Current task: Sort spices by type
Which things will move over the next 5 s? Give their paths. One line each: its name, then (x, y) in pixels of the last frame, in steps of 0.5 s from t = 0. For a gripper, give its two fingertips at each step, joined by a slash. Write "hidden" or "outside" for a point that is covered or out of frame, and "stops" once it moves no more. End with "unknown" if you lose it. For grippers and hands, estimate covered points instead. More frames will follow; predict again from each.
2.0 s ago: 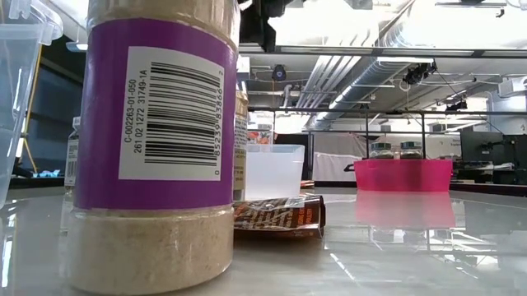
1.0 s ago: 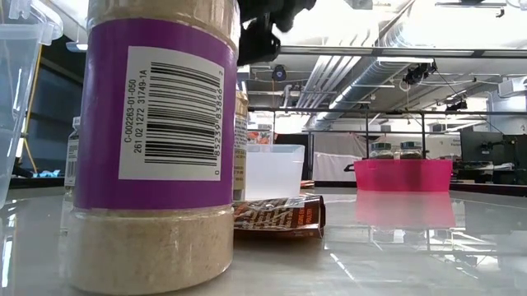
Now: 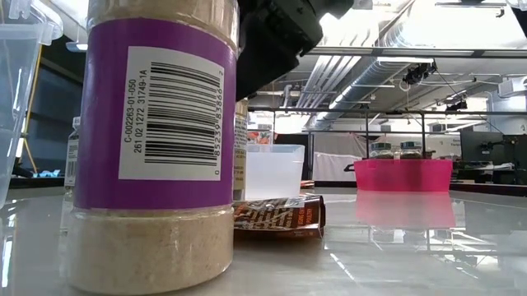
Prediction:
robot's right gripper: (217, 110)/(207, 122) (217, 38)/(211, 60) outside outside outside outside outside outside outside outside outside

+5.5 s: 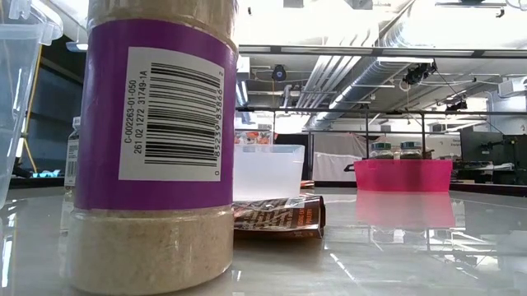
clear plastic bin: (519, 4) (519, 4) (518, 5) (517, 8) (517, 17) (518, 42) (513, 72) (512, 81) stops
robot's right gripper: outside outside outside outside outside outside outside outside outside outside (333, 5)/(364, 23)

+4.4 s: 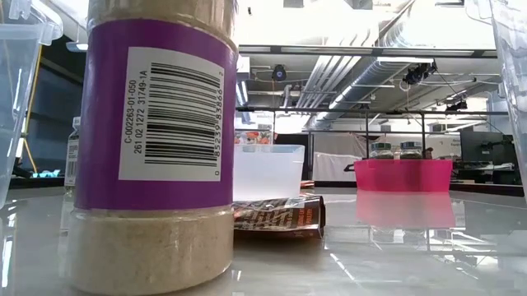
small white-capped spice bottle: (82, 161) (82, 161) (82, 161) (82, 161) (82, 161) (82, 161) (82, 161) (82, 161) (80, 161) (80, 142) (84, 76)
robot's left gripper: outside outside outside outside (111, 56)/(95, 31) (108, 98)/(79, 90) (105, 125)/(77, 119) (103, 142)/(70, 141) (110, 143)/(71, 143) (98, 141)/(79, 140) (102, 69)/(95, 63)
robot's right gripper: outside outside/(364, 19) (321, 12)/(352, 28) (273, 9)/(289, 42) (349, 54)/(362, 82) (337, 29)/(353, 73) (332, 31)/(350, 73) (330, 34)/(348, 73) stops

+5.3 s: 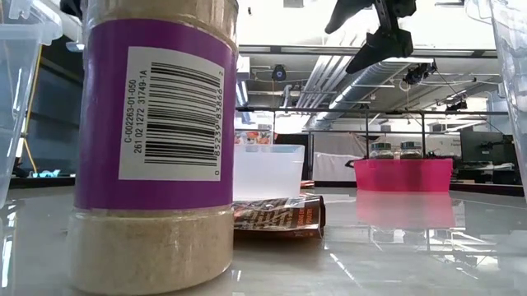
robot's left gripper: (100, 32)/(107, 19) outside outside outside outside outside (163, 11)/(172, 8) (161, 63)/(170, 64) (132, 121)/(145, 121) (130, 133)/(144, 133) (132, 139)/(146, 139)
robot's right gripper: (325, 36)/(346, 73) (320, 43)/(342, 78) (321, 41)/(343, 78) (320, 44)/(341, 78) (318, 49)/(340, 80) (323, 45)/(343, 79) outside outside/(348, 2) outside/(356, 26) (332, 20)/(353, 43) (332, 23)/(353, 46)

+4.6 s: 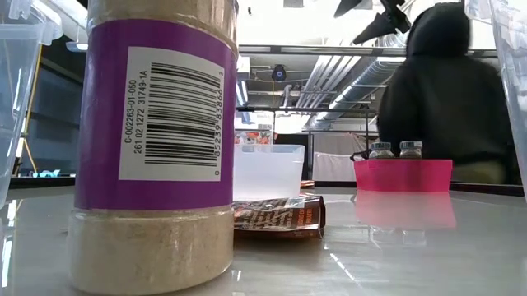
robot's left gripper: (132, 138)/(146, 137) (130, 139)/(144, 139) (125, 139)/(143, 140) (136, 115)/(153, 115) (169, 95)/(183, 89) (221, 47)/(231, 34) (222, 34)/(231, 19) (222, 34)/(231, 19) (213, 40)/(223, 26) stops
robot's right gripper: (332, 22)/(353, 44) (332, 23)/(353, 46) (332, 24)/(354, 46) (332, 24)/(354, 46) (370, 35)/(394, 65) (520, 84)/outside outside outside outside outside outside

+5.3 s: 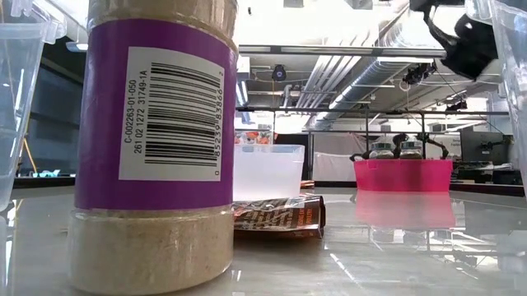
small brown spice jar with pale label: hidden hidden (311, 24) (298, 32) (290, 23) (290, 23) (291, 24) (291, 24) (285, 26) (257, 33) hidden
robot's left gripper: (213, 40)/(222, 27) (216, 38)/(223, 24) (237, 11)/outside outside outside outside (293, 13)/(293, 14) (292, 23)/(293, 24) (290, 23)/(290, 24) (258, 11)/(263, 1) outside
robot's right gripper: outside (363, 25)/(378, 44) (319, 7)/(327, 31) (307, 16)/(313, 39) (300, 7)/(305, 31) (299, 8)/(305, 33) (299, 8)/(305, 33) (299, 8)/(305, 32) (298, 4)/(305, 33) outside/(312, 18) outside/(311, 18)

